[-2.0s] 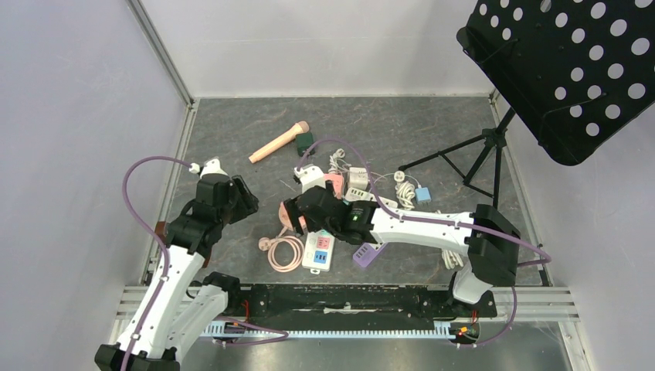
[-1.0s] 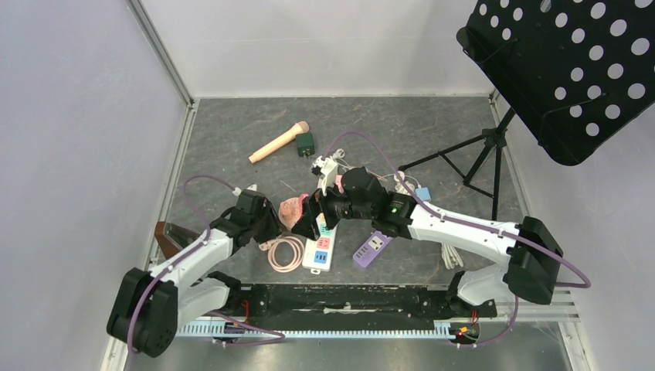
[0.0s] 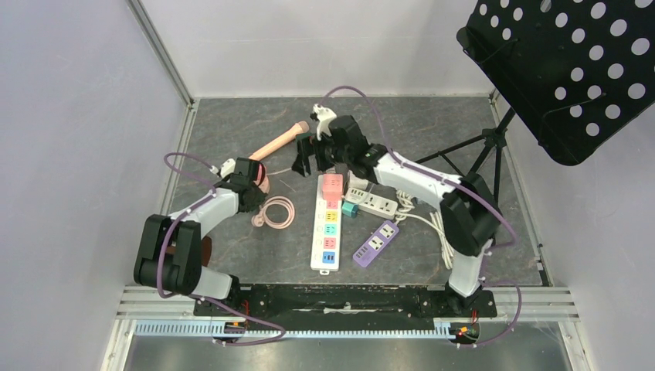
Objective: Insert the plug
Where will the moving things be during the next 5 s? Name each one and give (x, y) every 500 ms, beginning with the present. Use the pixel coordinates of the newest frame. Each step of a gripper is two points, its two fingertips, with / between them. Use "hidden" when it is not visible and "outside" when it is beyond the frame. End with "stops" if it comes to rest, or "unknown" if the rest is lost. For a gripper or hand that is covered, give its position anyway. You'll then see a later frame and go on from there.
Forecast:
thin pink cable: (302, 167) (307, 175) (318, 158) (325, 161) (328, 145) (330, 142) (327, 144) (323, 144) (319, 134) (318, 146) (320, 146)
robot's left gripper: (258, 202)/(259, 202) (257, 202)/(265, 195) (258, 201)/(267, 194) (273, 170)/(282, 164) (297, 155)/(305, 153) (310, 156)/(319, 159) (312, 155)/(321, 159) (316, 146)/(316, 146) (316, 133)/(317, 133) (287, 130)/(307, 127) (280, 117)/(296, 113)
robot's right gripper: (293, 168)/(314, 157) (289, 176)/(304, 172) (310, 164)/(333, 156) (315, 165)/(327, 161) (304, 137)/(315, 143) (306, 124)/(316, 137) (310, 129)/(320, 142) (313, 138)/(326, 151) (316, 148)/(327, 157) (316, 136)/(329, 140) (321, 136)/(336, 141)

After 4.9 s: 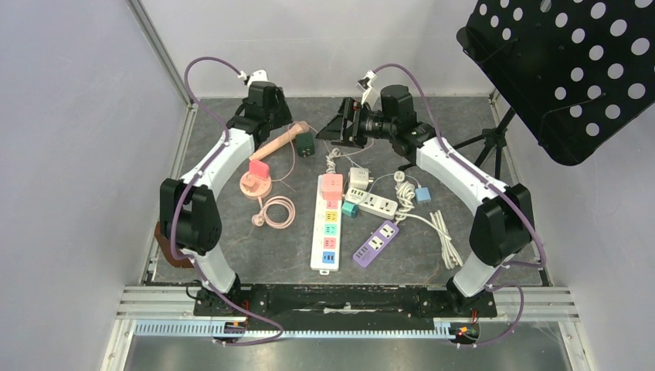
dark green cube adapter: (305, 145) (305, 145) (305, 146) (307, 142) (314, 131) (324, 149) (324, 158) (329, 162) (377, 190) (392, 235) (382, 234)
robot's left gripper: (270, 120)/(288, 114) (300, 140)/(314, 135) (297, 142)/(314, 138) (299, 145)/(315, 143) (307, 125)/(322, 128) (326, 146)/(334, 163) (325, 150)/(332, 171) (322, 147)/(331, 171) (299, 151)/(317, 171) (301, 160)/(318, 178) (301, 162)/(318, 178)
robot's right gripper: (318, 136)/(332, 141) (338, 128)/(356, 135) (338, 129)/(356, 135) (339, 128)/(356, 134) (346, 126)/(367, 129) (328, 146)/(351, 136) (318, 157)/(339, 150) (321, 160)/(335, 157) (376, 200)/(390, 191) (385, 237)/(396, 225) (377, 234)/(388, 222)

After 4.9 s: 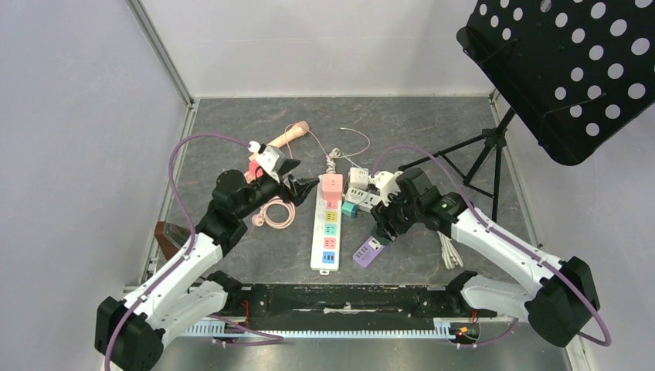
dark green cube adapter: (383, 234) (381, 235) (379, 236) (378, 238) (378, 240) (376, 244) (375, 246) hidden (365, 247) stops
purple power strip: (376, 244) (376, 244) (376, 244) (376, 244) (377, 246) (373, 247) (367, 249) stops
robot's left gripper: (301, 161)/(318, 178) (300, 162)/(318, 178) (299, 164)/(317, 179) (298, 165)/(316, 179) (297, 166)/(315, 180) (297, 166)/(315, 180) (297, 166)/(315, 180) (296, 165)/(314, 180) (279, 157)/(303, 165) (284, 160)/(309, 167) (287, 155)/(312, 162)
robot's right gripper: (377, 233)/(388, 221) (373, 237)/(385, 227) (372, 239)/(385, 228) (370, 241)/(382, 228) (371, 243)/(383, 230) (371, 242)/(385, 233) (357, 249)/(373, 241) (355, 257)/(383, 242) (366, 196)/(394, 193) (420, 193)/(439, 197) (417, 199)/(441, 200)

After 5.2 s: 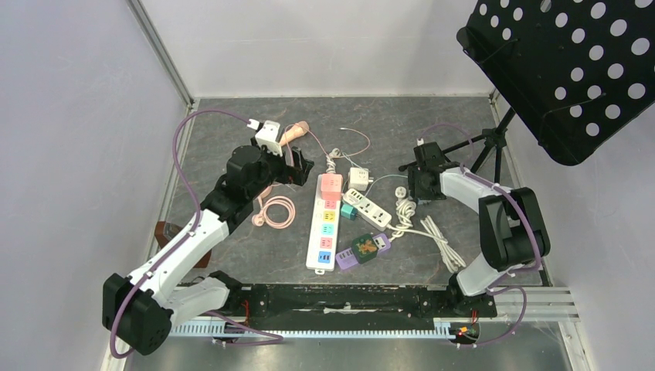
light blue charger plug: (423, 195) (409, 162) (383, 135) (342, 121) (329, 128) (324, 131) (318, 139) hidden hidden hidden hidden
robot's left gripper: (286, 155)/(312, 162) (287, 154)/(312, 161) (304, 140)/(327, 147) (322, 127)/(340, 129) (313, 130)/(326, 129) (321, 133)/(328, 132) (312, 137)/(319, 136) (320, 164)/(327, 163) (325, 167)/(332, 167) stops
robot's right gripper: (414, 198)/(432, 198) (408, 194)/(420, 193) (387, 115)/(399, 114) (336, 133)/(345, 125) (326, 139)/(333, 129) (320, 145)/(326, 134) (324, 145)/(344, 127) (345, 154)/(368, 151) (349, 156)/(372, 155) stops

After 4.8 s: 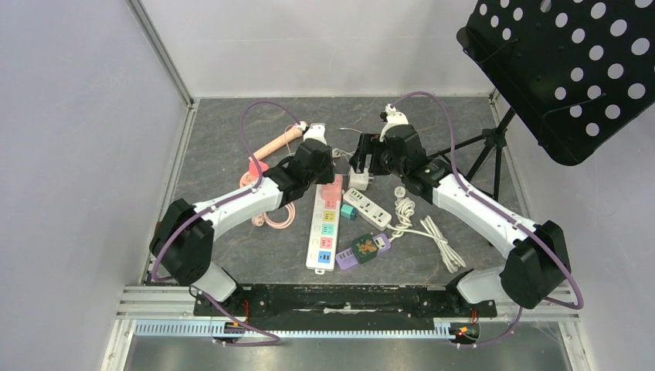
white cube adapter: (358, 178) (358, 178) (358, 178) (358, 178) (358, 178) (358, 178) (358, 178) (358, 178) (357, 172) (360, 154) (344, 161)
robot's left gripper: (327, 169)/(334, 170) (327, 171)/(334, 171) (328, 173)/(336, 173) (327, 179)/(335, 179) (328, 179)/(336, 179) (310, 179)/(335, 181) (304, 167)/(329, 168) (303, 166)/(328, 168) (304, 160)/(330, 162) (308, 154)/(334, 157) (308, 150)/(332, 166)
robot's right gripper: (351, 160)/(374, 160) (352, 161)/(375, 161) (356, 165)/(379, 165) (359, 177)/(383, 176) (361, 180)/(386, 179) (359, 177)/(385, 177) (350, 176)/(375, 175) (350, 174)/(368, 173) (350, 168)/(365, 166) (359, 150)/(373, 147) (347, 159)/(355, 155)

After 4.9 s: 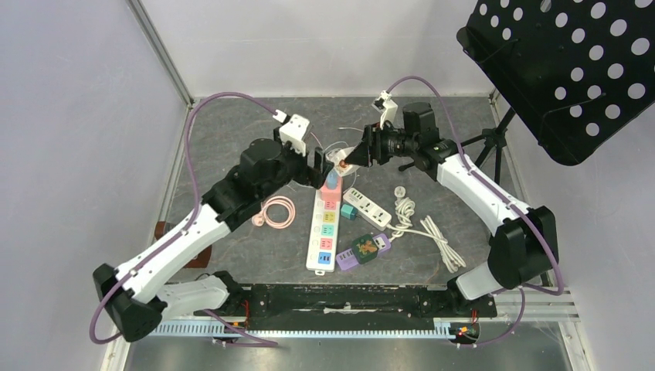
white cube adapter: (345, 161) (340, 162) (339, 164) (323, 164) (313, 197) (310, 232) (321, 237) stops
robot's left gripper: (308, 150)/(333, 163) (324, 160)/(342, 182) (331, 161)/(345, 177) (317, 159)/(334, 168) (306, 194)/(325, 192) (303, 231)/(321, 230) (316, 235)/(334, 234) stops
robot's right gripper: (347, 159)/(357, 155) (344, 160)/(350, 156) (340, 164)/(346, 161) (346, 152)/(361, 147) (373, 153)/(396, 155) (381, 206)/(404, 211) (385, 209)/(407, 214) (389, 210)/(411, 217) (390, 210)/(412, 217) stops

